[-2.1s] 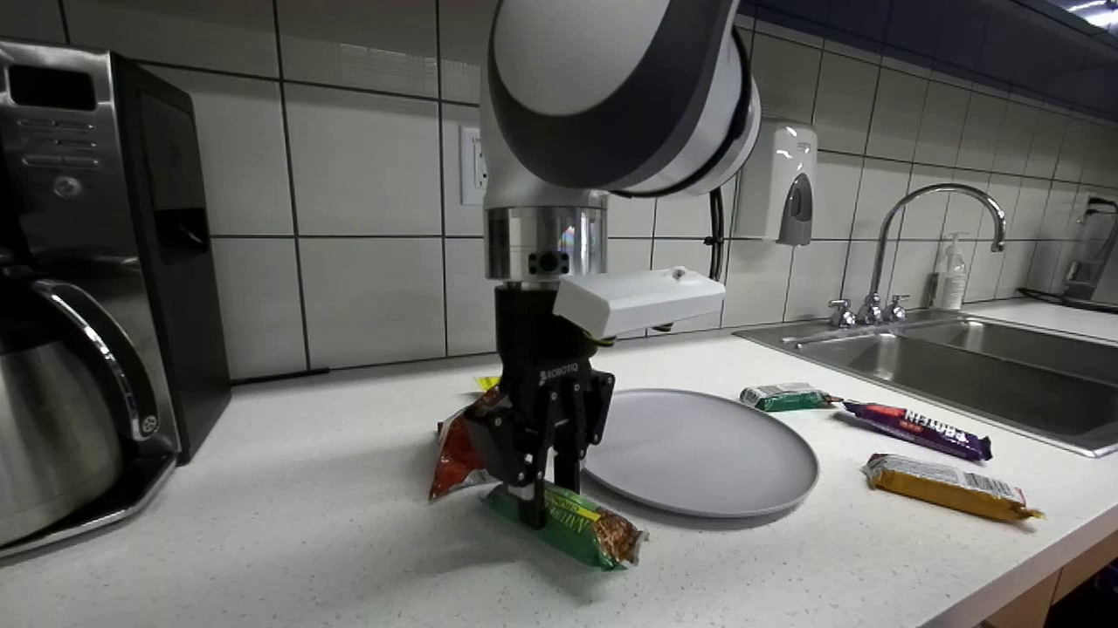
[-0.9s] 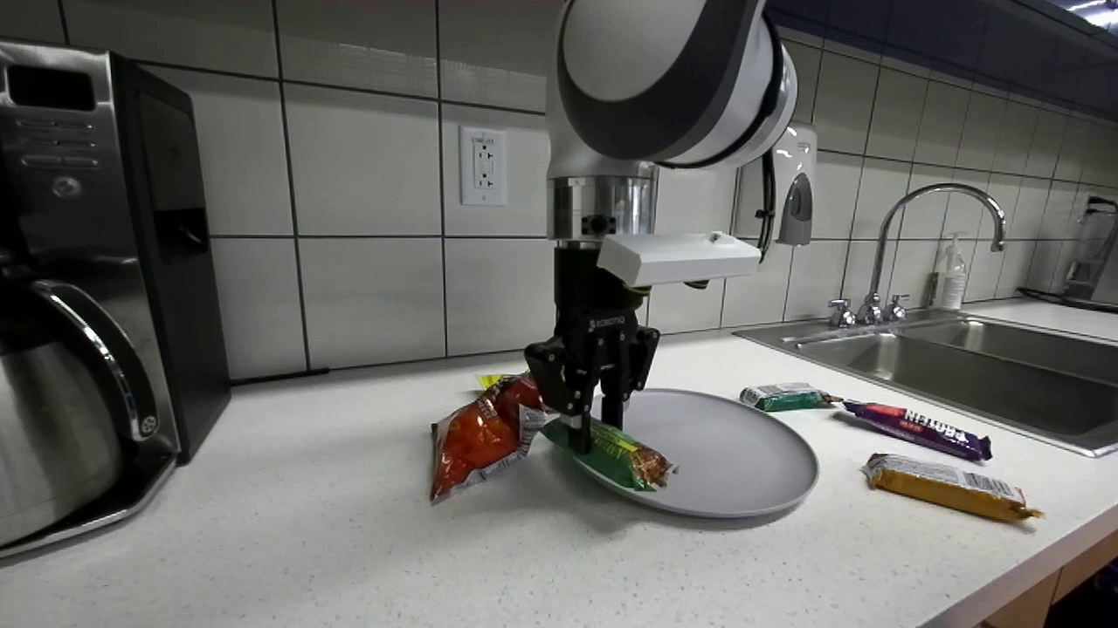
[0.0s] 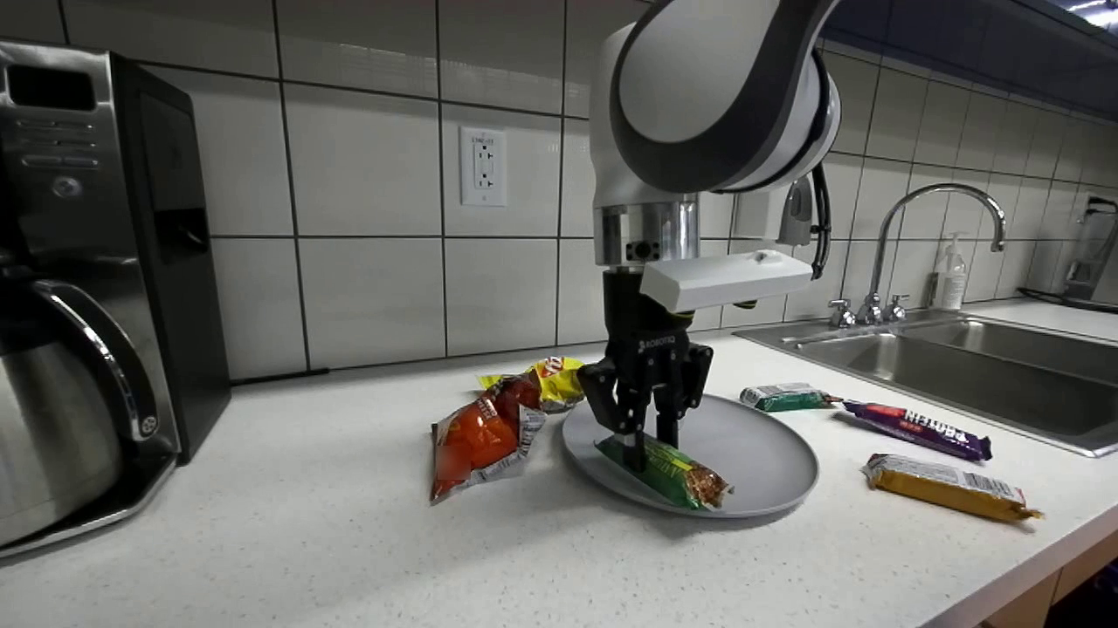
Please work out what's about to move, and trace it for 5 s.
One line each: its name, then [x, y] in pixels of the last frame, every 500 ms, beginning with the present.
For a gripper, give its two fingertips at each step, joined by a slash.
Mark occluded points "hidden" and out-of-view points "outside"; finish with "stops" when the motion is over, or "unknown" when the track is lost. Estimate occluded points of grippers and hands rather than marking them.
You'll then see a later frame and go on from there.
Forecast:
gripper: [663, 454]/[635, 466] [679, 434]/[621, 457] [693, 403]/[621, 427] [738, 371]/[664, 398] [809, 352]/[728, 376] [880, 358]/[795, 380] [957, 369]/[866, 393] [1025, 357]/[930, 383] [1051, 354]/[954, 379] [1051, 355]/[954, 380] [1054, 367]/[961, 392]

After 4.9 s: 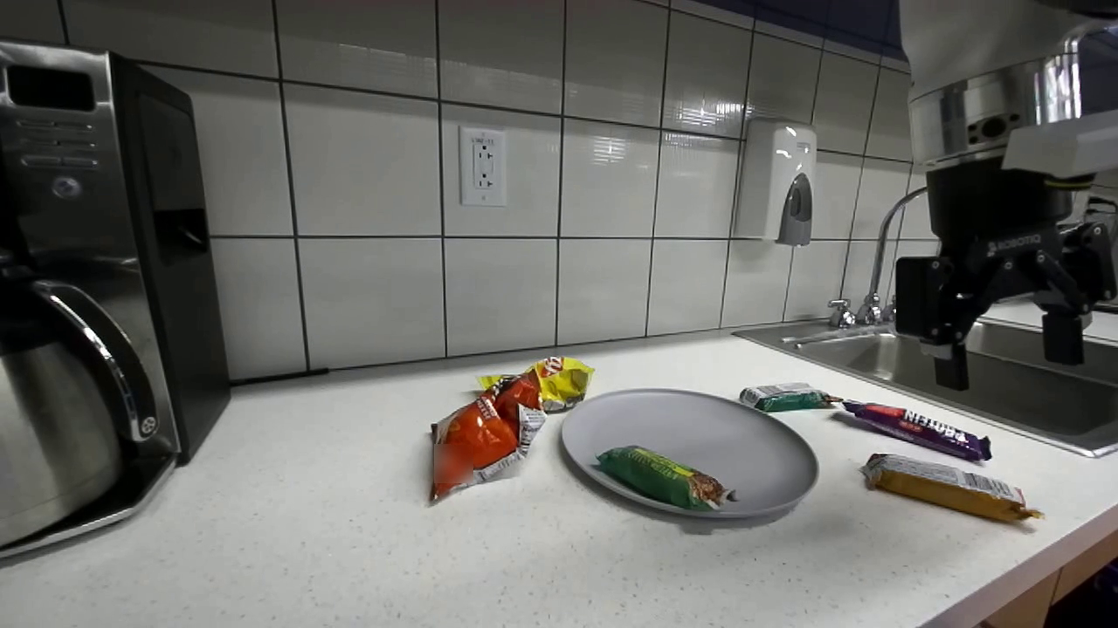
gripper: [1053, 362]/[957, 387] [1053, 389]/[971, 412] [1047, 426]/[985, 451] [1042, 444]/[1004, 476] [1020, 448]/[1007, 487] [979, 452]/[977, 492] [945, 455]/[945, 496] [938, 455]/[938, 495] [937, 455]/[938, 495] [939, 457]/[940, 497] [943, 480]/[944, 500]

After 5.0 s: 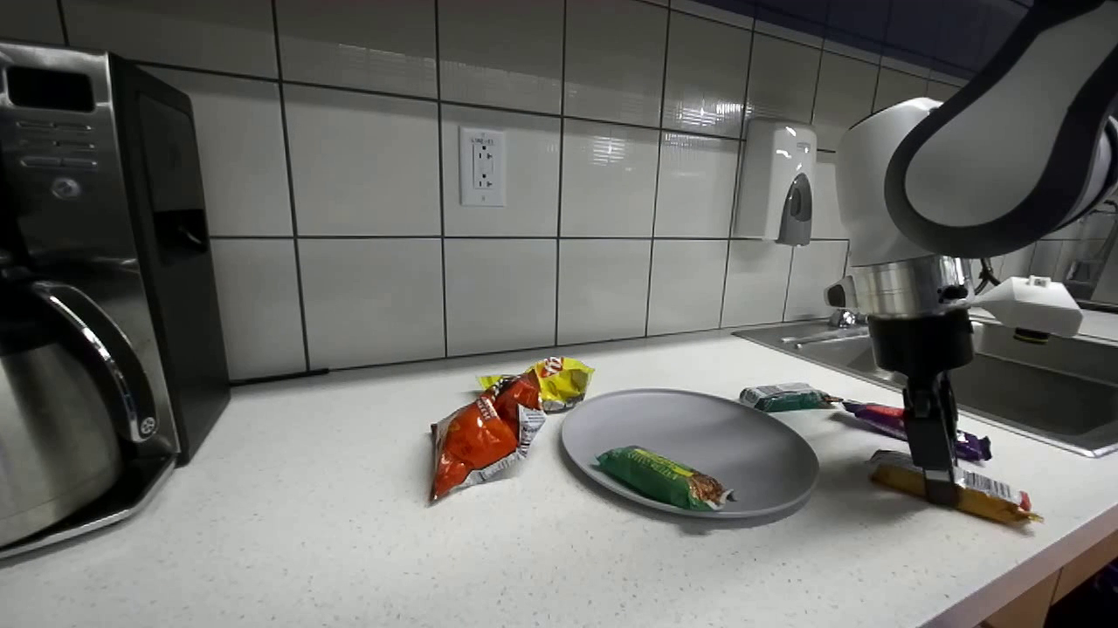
orange snack bar with barcode: [950, 487] [940, 485] [914, 454] [886, 434] [844, 431] [806, 433] [771, 437] [737, 441] [706, 450] [698, 460] [697, 462]
gripper: [943, 480]/[944, 500] [933, 479]/[934, 499] [906, 451]/[908, 471] [878, 428]/[880, 448] [837, 424]/[839, 443] [796, 425]/[794, 444] [756, 429]/[752, 448] [735, 433]/[726, 452] [706, 439]/[694, 458] [700, 452]/[686, 472] [704, 431]/[676, 468]

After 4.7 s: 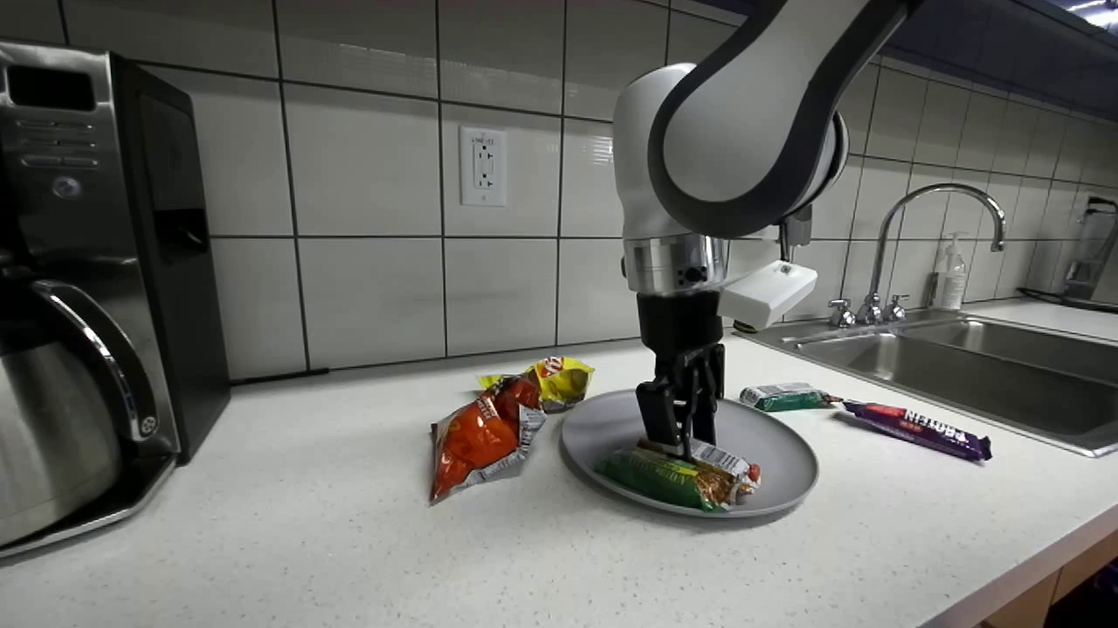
gripper: [701, 446]/[683, 472] [708, 413]/[677, 451] [750, 377]/[718, 410] [808, 363]/[782, 398] [879, 355]/[857, 393] [954, 348]/[930, 383] [995, 351]/[975, 382] [989, 367]/[979, 399] [962, 383]/[956, 415] stops

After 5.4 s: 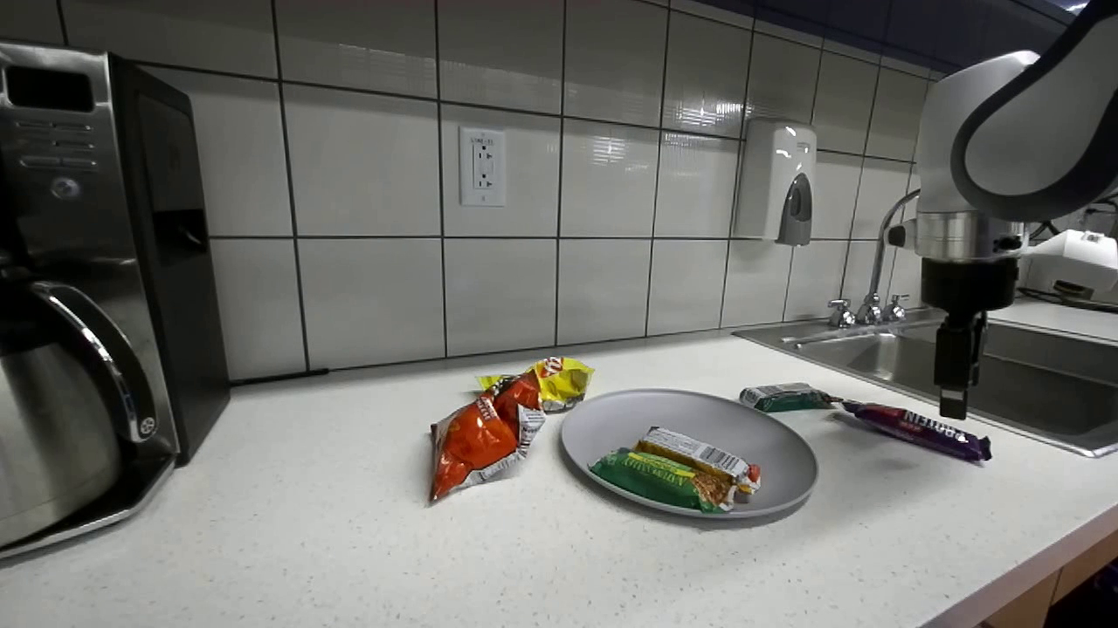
purple protein bar: [917, 429] [917, 429] [917, 429] [917, 429] [917, 428] [901, 422] [866, 409] [830, 397] [777, 391] [739, 393] [716, 402]
gripper: [962, 384]/[956, 416] [956, 385]/[945, 416] [945, 401]/[933, 433] [927, 410]/[914, 440] [918, 425]/[913, 438] [914, 424]/[912, 430] [884, 412]/[882, 418] [829, 397]/[826, 403] [776, 391]/[774, 396] [737, 394]/[735, 399] [715, 398]/[713, 403]

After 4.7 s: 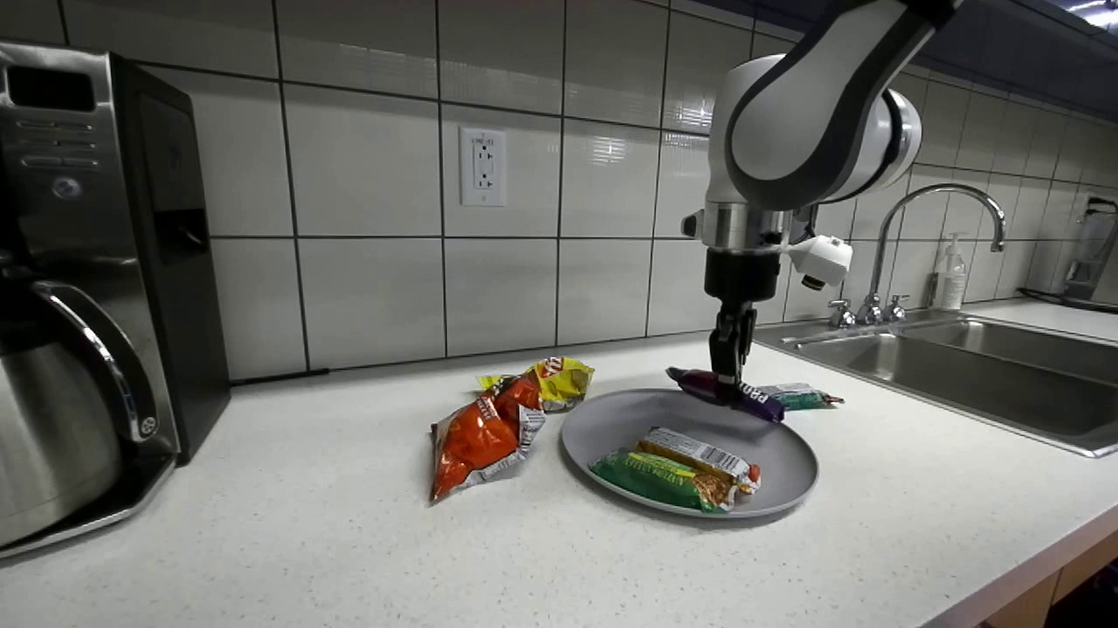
purple protein bar: [727, 394] [711, 406] [702, 416] [702, 428] stops
gripper: [729, 393]/[726, 399] [710, 404]/[708, 410] [702, 416]/[700, 422] [703, 428]/[700, 437] [709, 413]/[700, 440] [726, 375]/[719, 402] [763, 357]/[760, 381] [776, 360]/[774, 383] [775, 361]/[774, 384] [774, 361]/[777, 385] [787, 354]/[805, 375]

